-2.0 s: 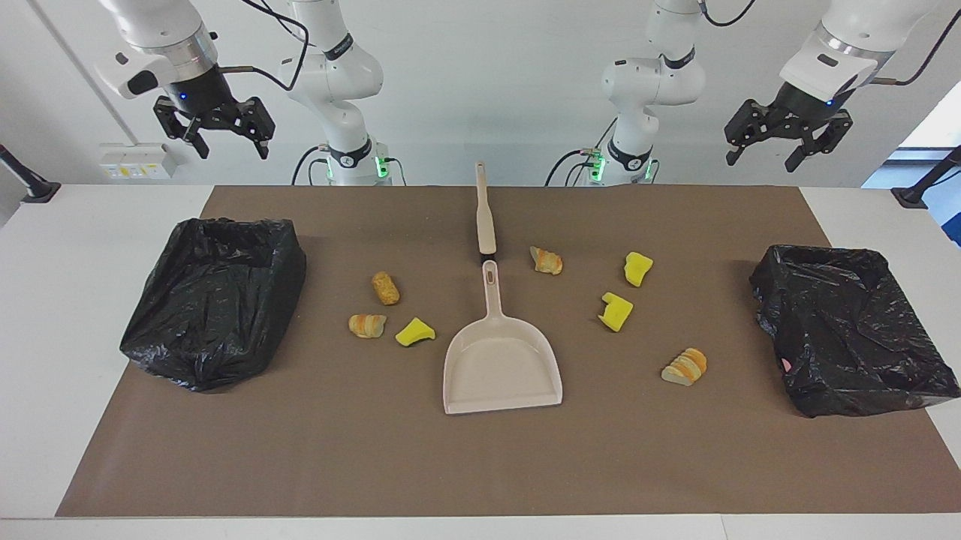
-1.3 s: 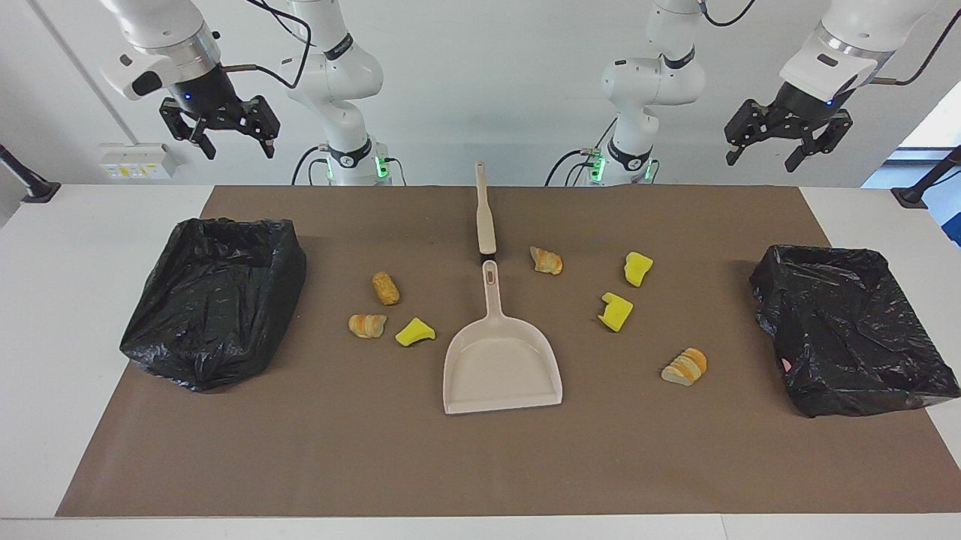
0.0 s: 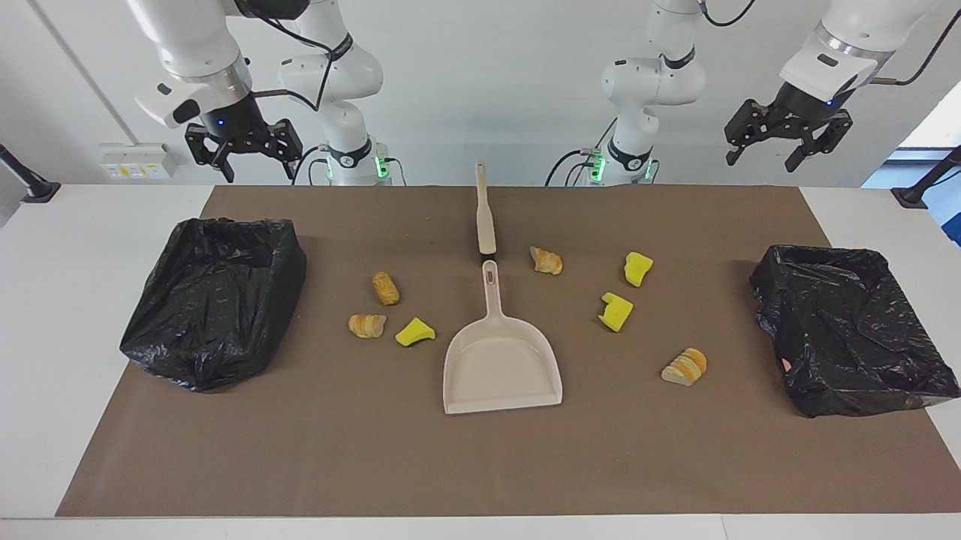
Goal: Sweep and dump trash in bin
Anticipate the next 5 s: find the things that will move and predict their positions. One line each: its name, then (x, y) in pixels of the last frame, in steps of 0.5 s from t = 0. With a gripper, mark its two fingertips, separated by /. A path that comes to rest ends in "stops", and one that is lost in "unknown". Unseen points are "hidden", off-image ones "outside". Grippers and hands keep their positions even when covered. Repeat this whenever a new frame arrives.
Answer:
beige dustpan: (502, 354) (502, 354) (502, 354) (502, 354) (502, 354) (501, 355) (500, 357) (506, 360) (479, 352) (463, 338) (456, 326)
robot's left gripper: (735, 161)/(790, 166) (735, 161)/(790, 166) (735, 161)/(790, 166) (735, 161)/(790, 166) (734, 161)/(789, 166) (730, 160)/(785, 166) (697, 156)/(751, 162) (640, 159)/(689, 166) (560, 168)/(604, 175) (505, 175)/(544, 180) (469, 190)/(504, 193)
robot's right gripper: (234, 179)/(289, 176) (286, 236)/(341, 231) (382, 285)/(432, 284) (446, 288)/(491, 283) (465, 285)/(507, 281) (473, 289)/(512, 284) (484, 291)/(498, 289) (474, 294)/(488, 289) (414, 288)/(427, 279) (386, 294)/(395, 282) (377, 298)/(382, 285)

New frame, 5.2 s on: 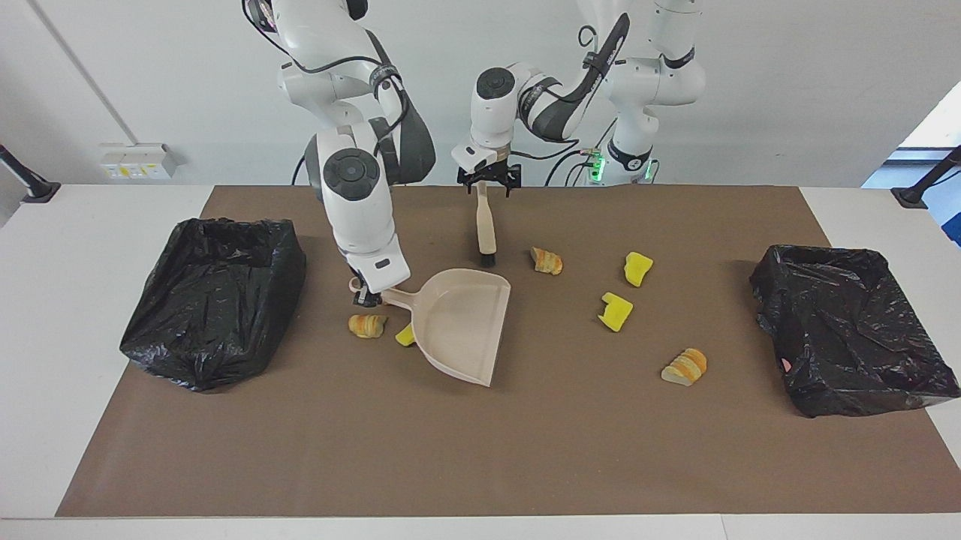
beige dustpan: (453, 321) (456, 318) (455, 316) (461, 313) (465, 306) (468, 298) (487, 295) (498, 293) stops
beige hand brush: (485, 219) (485, 219) (487, 218) (502, 211) (528, 219) (563, 244) (601, 256) (640, 251) (669, 244) (662, 251) (624, 260)
brown croissant piece: (547, 261) (547, 261) (547, 261) (547, 261) (556, 262) (580, 264) (593, 269) (594, 272) (595, 272) (595, 272) (580, 273)
yellow sponge piece: (638, 268) (638, 268) (638, 268) (638, 268) (638, 268) (638, 268) (638, 268) (638, 268) (638, 268) (638, 268) (606, 276)
robot's left gripper: (469, 193)/(504, 196) (468, 192)/(500, 194) (479, 192)/(488, 192) (497, 177)/(506, 177) (521, 186)/(530, 185) (555, 209)/(565, 209) (584, 223)/(594, 222) (615, 208)/(626, 206) (644, 208)/(654, 205) (635, 221)/(644, 218) (603, 229)/(613, 227)
robot's right gripper: (377, 302)/(382, 288) (382, 301)/(386, 288) (382, 303)/(386, 290) (384, 303)/(387, 289) (394, 298)/(397, 285) (394, 292)/(397, 279) (421, 285)/(423, 273) (431, 279)/(433, 267) (438, 276)/(440, 265) stops

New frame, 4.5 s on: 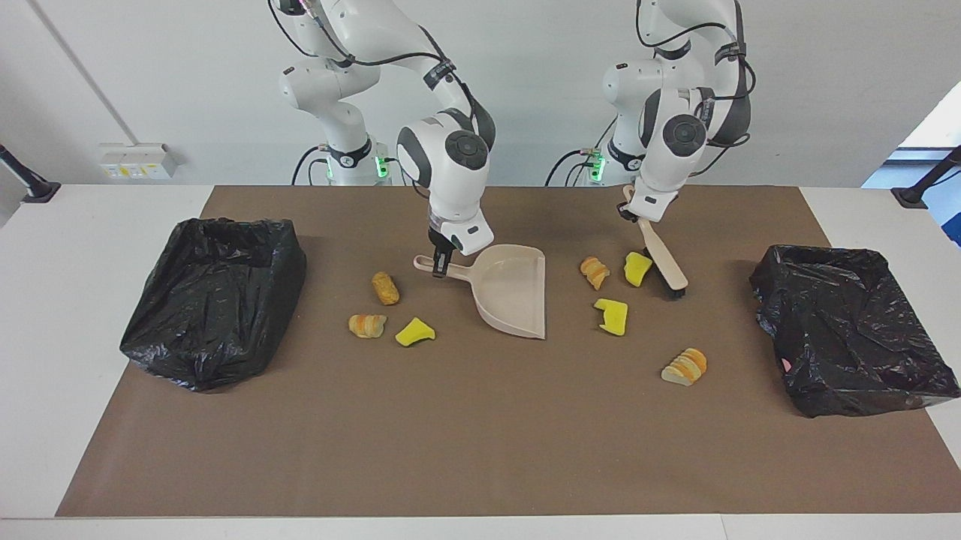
beige hand brush: (661, 252) (620, 261) (575, 262) (532, 257) (604, 291) (679, 325) (735, 359) (713, 353) (649, 329) (584, 304) (550, 287)
brown croissant piece: (595, 272) (579, 273) (548, 272) (499, 268) stops
yellow sponge piece: (638, 268) (604, 277) (563, 283) (507, 290) (506, 291) (505, 293) (506, 295) (506, 295) (506, 295) (497, 291) (480, 285)
notched yellow sponge piece: (611, 315) (611, 315) (596, 325) (595, 326) (595, 326) (595, 326) (595, 326) (595, 326) (574, 318) (538, 302) (503, 285)
striped bread piece: (685, 366) (685, 366) (685, 366) (685, 366) (685, 366) (685, 366) (685, 366) (676, 364) (622, 342) (557, 317) (519, 303)
robot's left gripper: (632, 222)/(642, 218) (599, 230)/(609, 228) (557, 232)/(567, 231) (520, 220)/(530, 221) (564, 239)/(575, 238) (658, 280)/(670, 280) (732, 318)/(745, 319) (718, 312)/(730, 316) (657, 289)/(668, 293) (583, 260)/(593, 263) (545, 244)/(556, 247)

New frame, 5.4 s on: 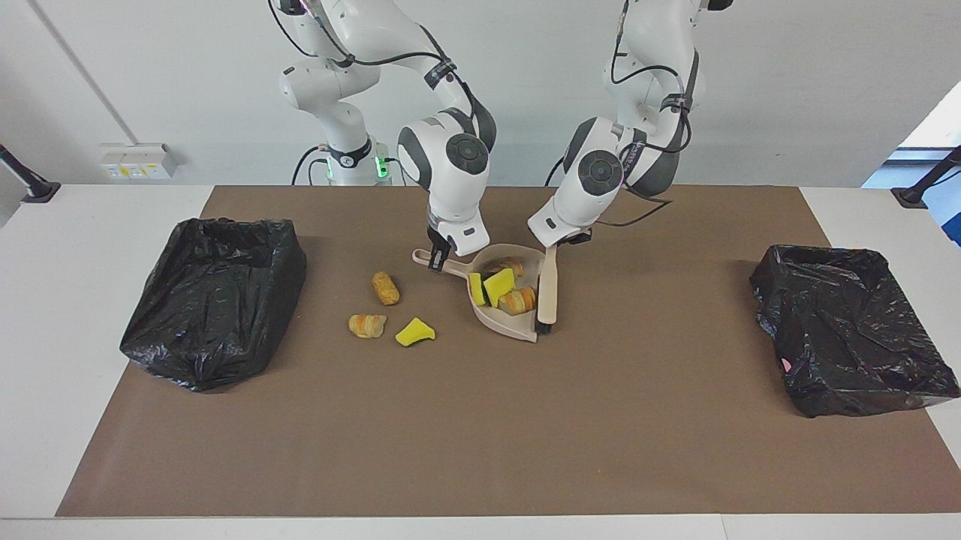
beige dustpan: (500, 288) (497, 290) (471, 293) (408, 281) (293, 260) (198, 250) (160, 254) (152, 252) (152, 252) (147, 255) (140, 257)
beige hand brush: (548, 283) (572, 261) (570, 235) (549, 218) (531, 213) (526, 213) (524, 215) (523, 220) (515, 229) stops
brown croissant piece: (508, 270) (505, 272) (481, 274) (427, 261) (319, 240) (227, 233) (190, 238) (185, 236) (196, 237) (198, 243) (222, 257)
yellow sponge piece: (478, 288) (475, 289) (443, 289) (376, 276) (256, 255) (159, 241) (121, 241) (117, 238) (125, 240) (131, 247) (141, 257)
notched yellow sponge piece: (499, 285) (497, 287) (468, 288) (401, 275) (283, 253) (187, 241) (152, 245) (148, 243) (156, 247) (166, 254) (177, 261)
striped bread piece: (517, 301) (515, 302) (486, 306) (421, 296) (303, 275) (206, 264) (170, 269) (166, 266) (174, 269) (185, 277) (201, 286)
robot's left gripper: (546, 243)/(556, 245) (563, 220)/(574, 220) (559, 196)/(570, 196) (534, 187)/(544, 186) (519, 183)/(529, 183) (514, 183)/(523, 183) (513, 185)/(523, 184) (513, 188)/(522, 187) (503, 208)/(526, 209) (507, 231)/(545, 232) (547, 247)/(590, 252)
robot's right gripper: (436, 271)/(440, 260) (436, 271)/(440, 261) (404, 268)/(410, 257) (331, 249)/(339, 238) (204, 225)/(216, 213) (112, 201)/(126, 191) (73, 199)/(89, 190) (65, 196)/(79, 186) (64, 199)/(78, 189) (57, 199)/(72, 189) (53, 201)/(68, 191)

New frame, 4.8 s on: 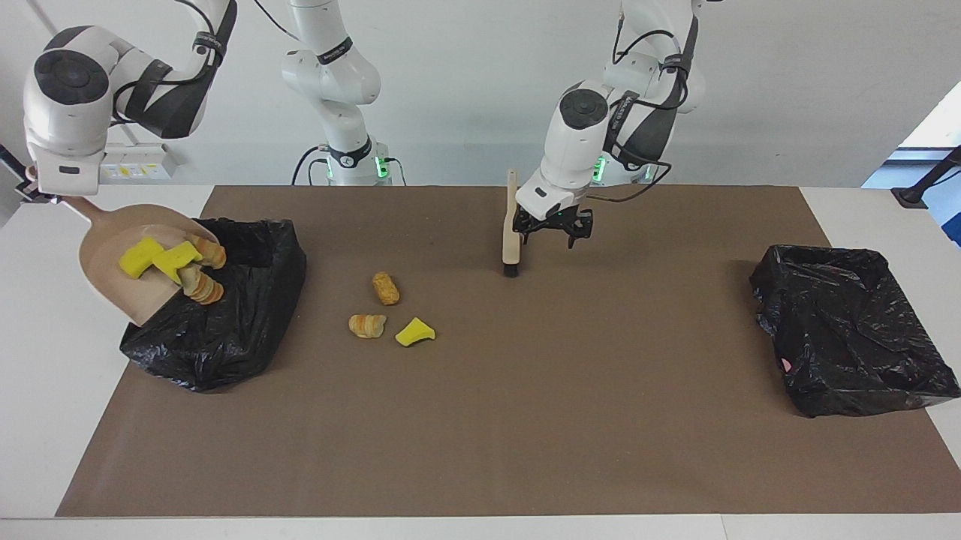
beige dustpan: (143, 256) (135, 258) (137, 261) (142, 257) (137, 248) (132, 240) (128, 233) (121, 228) (120, 231) (140, 245) (179, 267)
brown croissant piece: (207, 252) (248, 267) (248, 267) (248, 267) (248, 267) (248, 267) (248, 267) (248, 267) (248, 267) (248, 267) hidden
yellow sponge piece: (141, 256) (140, 258) (140, 256) (148, 253) (153, 248) (162, 241) (166, 236) (180, 234) (213, 242) (234, 252) hidden
robot's left gripper: (528, 243)/(569, 247) (604, 242)/(652, 247) (689, 205)/(741, 209) (711, 165)/(765, 170) (718, 162)/(772, 166) (722, 162)/(776, 166) (723, 163)/(777, 166) (735, 163)/(788, 166) (723, 162)/(777, 166) (729, 163)/(784, 167) (737, 164)/(792, 167)
robot's right gripper: (52, 198)/(67, 189) (43, 200)/(58, 190) (43, 203)/(57, 192) (49, 200)/(63, 188) (42, 185)/(57, 174) (39, 175)/(55, 164) (31, 162)/(47, 151) (21, 157)/(38, 145) (16, 164)/(32, 153) (35, 178)/(52, 167) (80, 206)/(96, 196)

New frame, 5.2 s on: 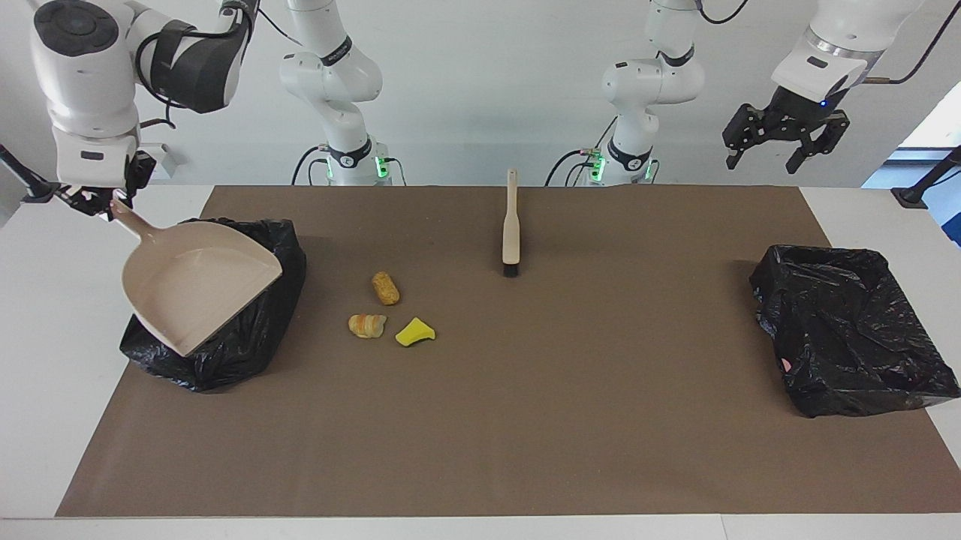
beige dustpan: (197, 278) (280, 301) (409, 316) (489, 336) (511, 350) stops
robot's left gripper: (736, 165)/(791, 168) (738, 168)/(794, 171) (746, 175)/(802, 179) (751, 175)/(808, 178) (751, 171)/(809, 175) (751, 171)/(808, 174) (751, 171)/(808, 174) (748, 171)/(806, 174) (706, 186)/(764, 193) (600, 239)/(651, 248) (538, 276)/(584, 281)
robot's right gripper: (104, 216)/(121, 206) (212, 229)/(230, 222) (387, 239)/(403, 237) (491, 263)/(506, 264) (511, 281)/(525, 282) (509, 287)/(523, 287) (503, 282)/(539, 281) (492, 206)/(534, 202) (493, 172)/(530, 169) (494, 188)/(528, 185) (496, 192)/(529, 189)

